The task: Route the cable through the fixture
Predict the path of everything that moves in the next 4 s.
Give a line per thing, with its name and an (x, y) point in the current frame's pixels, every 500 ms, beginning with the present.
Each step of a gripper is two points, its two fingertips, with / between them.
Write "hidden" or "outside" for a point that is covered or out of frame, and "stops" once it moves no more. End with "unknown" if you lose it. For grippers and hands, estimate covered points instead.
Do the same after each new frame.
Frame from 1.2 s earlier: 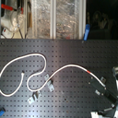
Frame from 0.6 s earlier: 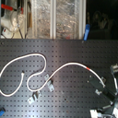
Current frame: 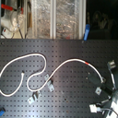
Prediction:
white cable with red band: (42, 72) (42, 72) (42, 71) (42, 70) (41, 70) (41, 69) stops
robot's right gripper: (105, 91)/(106, 89) (103, 87)/(103, 86) (99, 86)/(100, 85) (100, 83)/(101, 82) (100, 83)/(101, 82) (97, 81)/(98, 81) (94, 81)/(95, 80) (93, 81)/(93, 80) (88, 81)/(89, 80)

